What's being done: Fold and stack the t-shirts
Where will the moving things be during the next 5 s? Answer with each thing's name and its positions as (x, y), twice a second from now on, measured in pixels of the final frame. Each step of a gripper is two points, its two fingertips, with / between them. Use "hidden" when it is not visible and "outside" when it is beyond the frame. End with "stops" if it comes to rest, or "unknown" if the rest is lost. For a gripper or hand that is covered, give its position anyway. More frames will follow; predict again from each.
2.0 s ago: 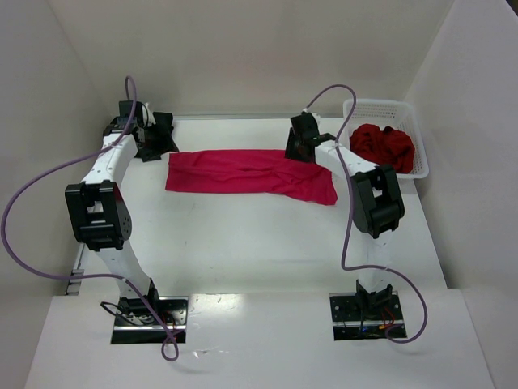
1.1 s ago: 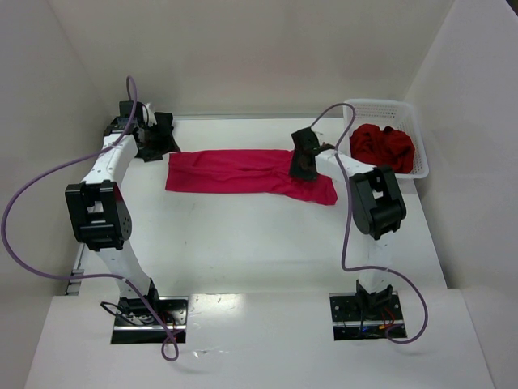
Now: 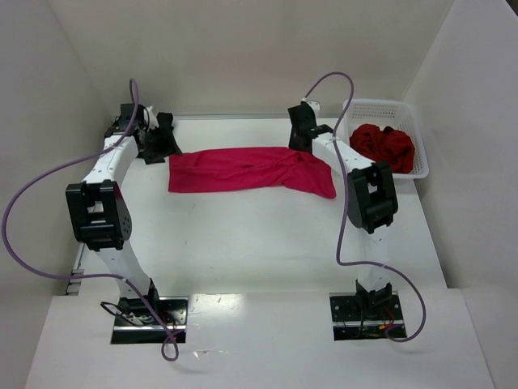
robot's left gripper: (165, 161)/(182, 154) (171, 163)/(187, 158) (181, 183)/(197, 179) (187, 187)/(202, 185) (184, 188)/(191, 186) (182, 189)/(182, 189) stops
robot's right gripper: (295, 146)/(299, 147) (290, 163)/(302, 165) (294, 148)/(295, 149) (288, 144)/(300, 146) (291, 158)/(306, 161) (291, 160)/(297, 162) (290, 142)/(290, 142) (284, 138)/(294, 140) (291, 163)/(300, 165) (289, 157)/(295, 159) (290, 154)/(290, 154)

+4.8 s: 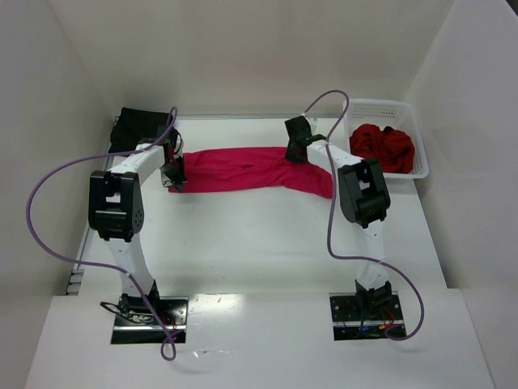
robot's left gripper: (182, 191)/(182, 191) (182, 191)/(182, 191) (182, 192)/(182, 192) (173, 191)/(173, 191) (168, 186)/(183, 181) (169, 183)/(184, 177) (172, 184)/(176, 184) (161, 188)/(161, 188) (148, 182)/(166, 178) (179, 160)/(180, 160) (184, 175)/(184, 175)
robot's right gripper: (292, 160)/(293, 160) (287, 145)/(287, 145) (273, 137)/(294, 142) (293, 149)/(318, 156) (314, 173)/(338, 181) (316, 188)/(337, 195) (320, 193)/(326, 195) (325, 193)/(328, 194) (312, 170)/(335, 178) (315, 158)/(315, 158) (303, 175)/(303, 175)

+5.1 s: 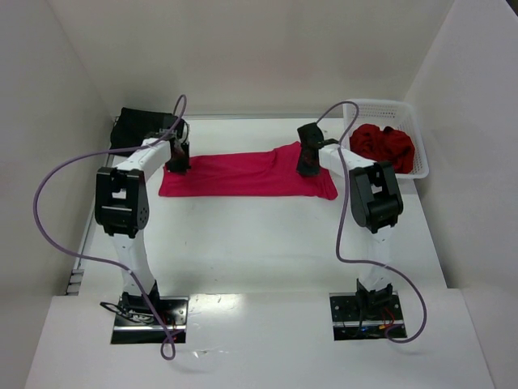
crimson t-shirt: (255, 172) (253, 169) (245, 175) (242, 182) (238, 183) (236, 183) (237, 184) (250, 191) stops
robot's left gripper: (184, 174)/(184, 174) (185, 181)/(185, 181) (212, 214)/(212, 214) (239, 261)/(239, 261) (218, 217)/(218, 217) (208, 223)/(208, 223) (215, 229)/(215, 229) (248, 254)/(248, 254) (253, 251)/(253, 251) (242, 233)/(242, 233) (237, 245)/(237, 245)
robot's right gripper: (304, 175)/(304, 175) (299, 168)/(299, 168) (290, 150)/(290, 150) (270, 149)/(270, 149) (272, 143)/(272, 143) (276, 158)/(276, 158) (269, 151)/(269, 151) (262, 145)/(262, 145) (260, 145)/(269, 146) (280, 133)/(283, 134) (286, 146)/(287, 146)

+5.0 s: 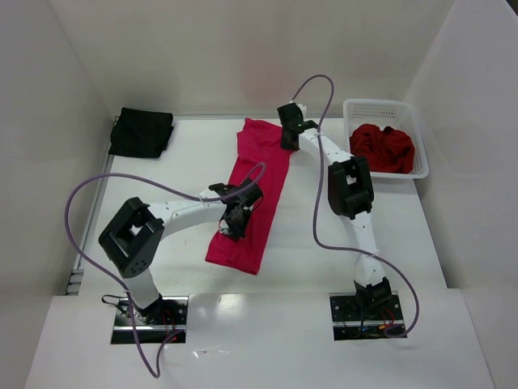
robot's left gripper: (236, 240)/(236, 240) (242, 251)/(242, 251) (258, 258)/(258, 258) (254, 248)/(262, 251) (232, 221)/(258, 223) (224, 236)/(247, 235) (217, 264)/(240, 263) (224, 268)/(247, 265) (229, 272)/(251, 271) (230, 271)/(250, 269) (234, 270)/(244, 269)
robot's right gripper: (289, 148)/(289, 148) (283, 143)/(283, 143) (273, 141)/(273, 141) (267, 135)/(278, 136) (289, 112)/(315, 115) (287, 206)/(310, 211) (280, 244)/(300, 255) (278, 262)/(301, 266) (285, 268)/(302, 273) (277, 269)/(292, 273) (278, 269)/(285, 272)

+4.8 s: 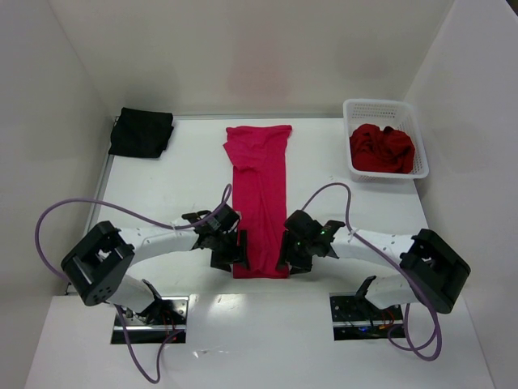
crimson t-shirt: (260, 199) (260, 199) (259, 200) (258, 192) (256, 181) (256, 176) stops
robot's left gripper: (231, 270)/(249, 268) (235, 271)/(243, 270) (238, 272)/(238, 272) (237, 261)/(237, 261) (228, 208)/(228, 208) (231, 181)/(231, 181) (222, 182)/(232, 179) (223, 174)/(235, 170) (241, 194)/(241, 194) (235, 194)/(235, 194) (233, 186)/(233, 186)
robot's right gripper: (277, 268)/(290, 272) (279, 271)/(283, 272) (280, 270)/(280, 270) (274, 248)/(274, 248) (280, 209)/(280, 209) (278, 176)/(278, 176) (278, 178)/(282, 180) (271, 152)/(286, 158) (272, 172)/(272, 172) (258, 185)/(258, 185) (260, 183)/(262, 183)

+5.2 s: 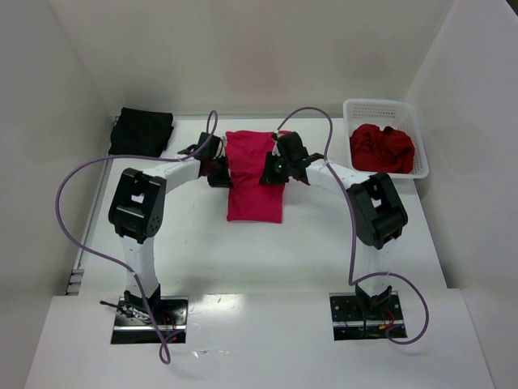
robot's left gripper: (233, 186)/(233, 186) (237, 176)/(237, 176) (220, 160)/(220, 160) (228, 166)/(235, 164) (245, 165)/(251, 165) (229, 162)/(236, 161) (226, 188)/(234, 186) (233, 211)/(237, 210) (230, 216)/(231, 216) (232, 216)/(232, 216) (216, 213)/(217, 213)
robot's right gripper: (260, 183)/(262, 183) (264, 180)/(267, 180) (265, 178)/(270, 179) (268, 174)/(270, 175) (275, 166)/(277, 166) (278, 155)/(281, 156) (265, 168)/(267, 168) (239, 172)/(241, 172) (233, 179)/(235, 179) (236, 167)/(237, 167) (247, 167)/(248, 167)

